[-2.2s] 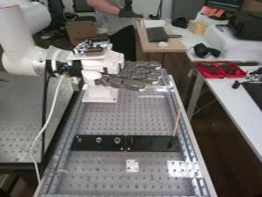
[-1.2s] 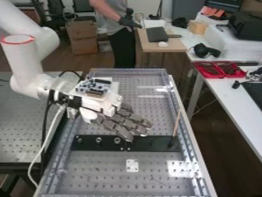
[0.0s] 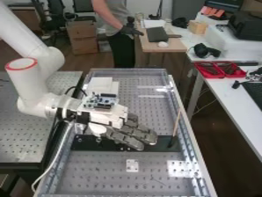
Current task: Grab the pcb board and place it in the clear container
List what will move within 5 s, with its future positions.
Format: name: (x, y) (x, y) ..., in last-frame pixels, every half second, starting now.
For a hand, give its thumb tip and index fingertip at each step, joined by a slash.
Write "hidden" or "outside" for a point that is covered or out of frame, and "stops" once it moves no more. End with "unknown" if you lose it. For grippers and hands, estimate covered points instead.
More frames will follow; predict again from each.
five-fingered robot hand: (128, 130)/(134, 129) (129, 131)/(134, 130) (130, 133)/(136, 132) (131, 135)/(136, 134) (131, 137)/(136, 136) (131, 139)/(136, 138) stops
human hand in black glove on the left: (136, 33)/(140, 33) (136, 33)/(140, 33) (137, 35)/(141, 34) (138, 36)/(142, 35) stops

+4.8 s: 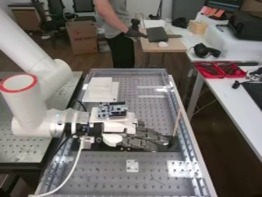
five-fingered robot hand: (131, 140)/(135, 139) (131, 140)/(135, 139) (131, 140)/(135, 139) (131, 140)/(135, 139) (131, 141)/(134, 140) (131, 141)/(134, 140) (131, 122)/(135, 121) (131, 104)/(135, 102) (134, 64)/(138, 63) (141, 60)/(144, 59) (146, 75)/(149, 74)
human hand in black glove on the left: (140, 36)/(143, 36) (140, 36)/(143, 36) (140, 37)/(144, 36) (140, 37)/(144, 36) (140, 38)/(144, 37) (140, 38)/(144, 37) (140, 25)/(143, 24) (139, 12)/(142, 11) (139, 7)/(143, 7) (142, 14)/(145, 13) (144, 20)/(147, 20)

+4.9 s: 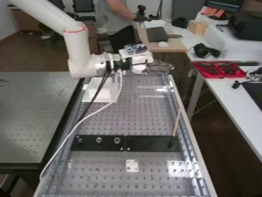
five-fingered robot hand: (146, 74)/(149, 73) (147, 79)/(150, 78) (148, 79)/(151, 78) (148, 80)/(152, 79) (149, 81)/(152, 80) (149, 82)/(153, 81) (149, 84)/(152, 83) (147, 85)/(151, 85) (146, 86)/(150, 86) (145, 86)/(151, 84) (144, 82)/(160, 77)
human hand in black glove on the left: (144, 20)/(147, 20) (144, 20)/(147, 20) (143, 21)/(147, 21) (143, 21)/(146, 21) (143, 20)/(146, 20) (142, 22)/(146, 21) (140, 22)/(143, 22) (139, 22)/(142, 22) (138, 23)/(141, 22) (138, 23)/(142, 22) (138, 16)/(146, 15)

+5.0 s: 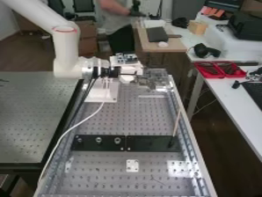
five-fingered robot hand: (144, 82)/(160, 77) (141, 57)/(160, 53) (136, 45)/(157, 38) (130, 32)/(153, 22) (128, 27)/(151, 16) (129, 26)/(152, 14) (129, 25)/(153, 13) (129, 25)/(153, 13) (130, 24)/(154, 12) (130, 22)/(154, 10) (131, 21)/(155, 9)

